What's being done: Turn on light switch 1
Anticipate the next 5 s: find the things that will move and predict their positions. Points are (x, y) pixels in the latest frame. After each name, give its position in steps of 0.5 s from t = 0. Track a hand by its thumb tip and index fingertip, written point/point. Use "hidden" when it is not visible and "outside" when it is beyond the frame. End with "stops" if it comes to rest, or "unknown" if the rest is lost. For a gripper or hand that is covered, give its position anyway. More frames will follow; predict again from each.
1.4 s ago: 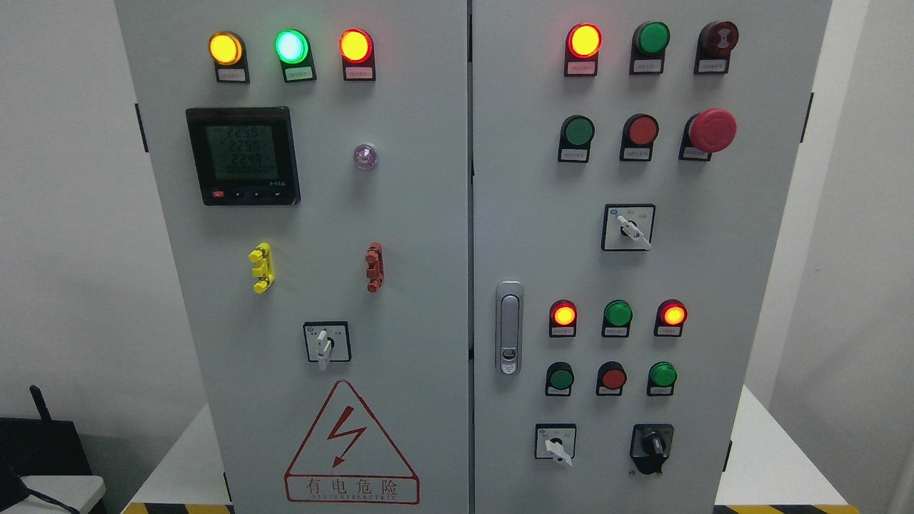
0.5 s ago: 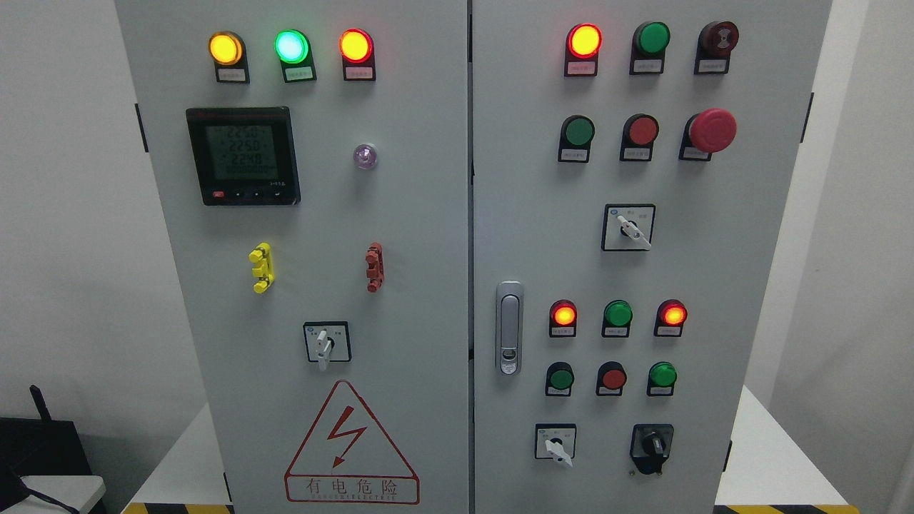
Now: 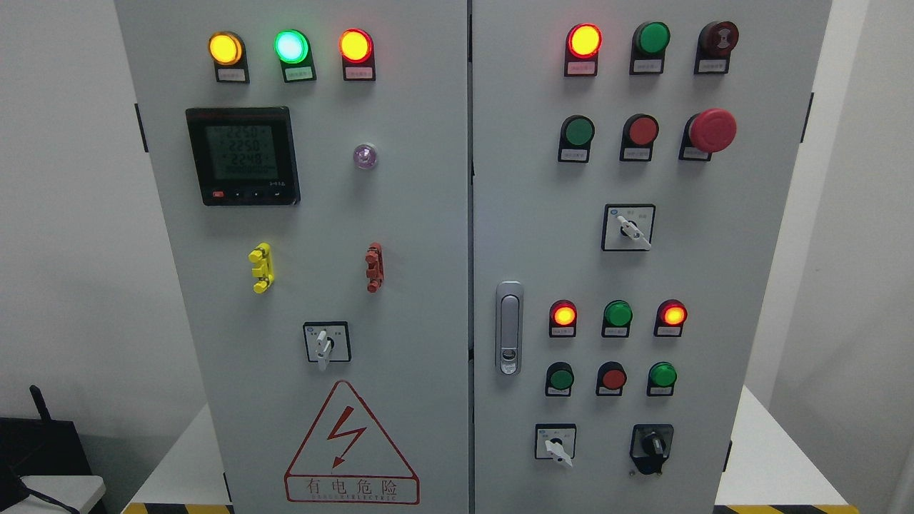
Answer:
grey robot hand: outside outside outside outside outside outside (123, 491)/(144, 467) (196, 457)/(202, 443) (260, 426)/(250, 422) (294, 404)/(273, 408) (309, 383)/(283, 393)

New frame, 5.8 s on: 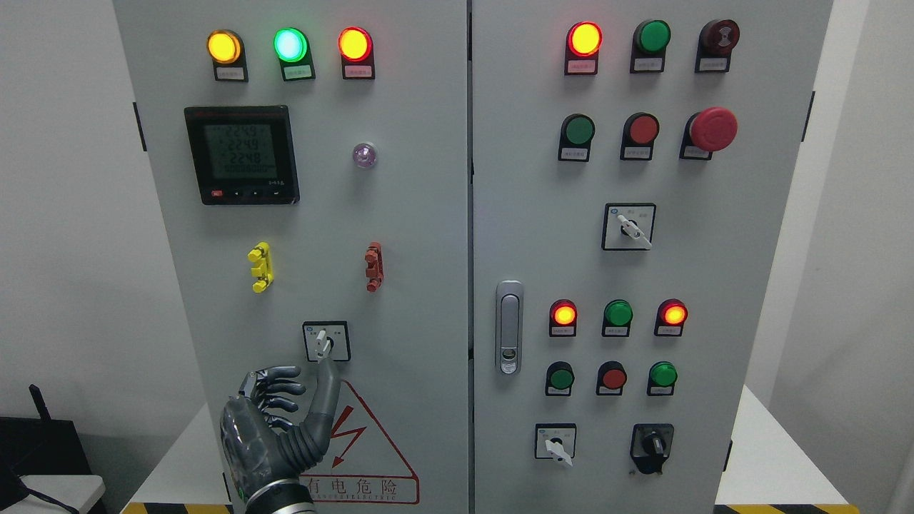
grey robot hand: (327, 360)/(299, 370) (333, 353)/(306, 364) (338, 348)/(313, 360) (339, 346)/(315, 360) (340, 344)/(317, 361) (339, 342)/(318, 361) (337, 341)/(318, 360) (336, 340)/(317, 358) stops

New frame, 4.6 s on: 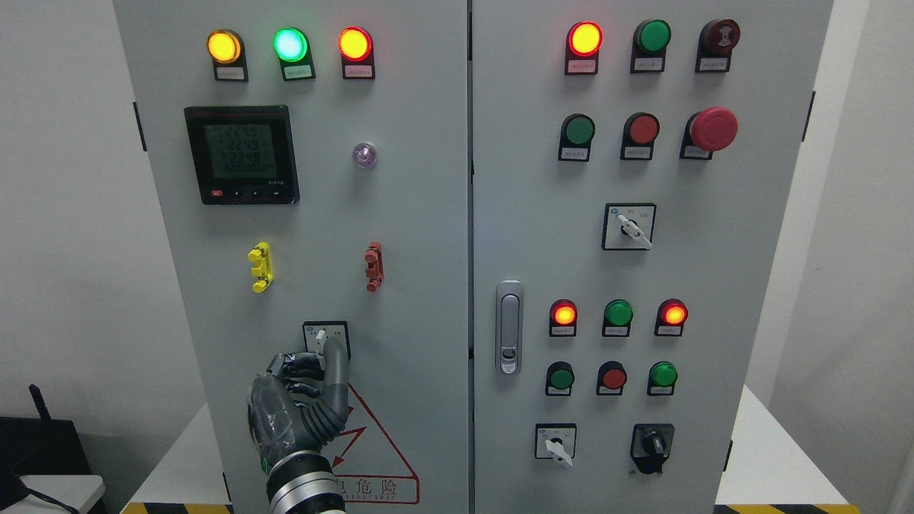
grey robot hand: (333, 340)/(316, 358) (330, 338)/(316, 359) (326, 337)/(316, 360) (322, 336)/(316, 361) (317, 338)/(316, 360) (313, 339)/(317, 360) (314, 336)/(316, 360) (319, 335)/(315, 362) (321, 341)/(314, 365) (314, 358)/(310, 378) (301, 394)/(307, 405)

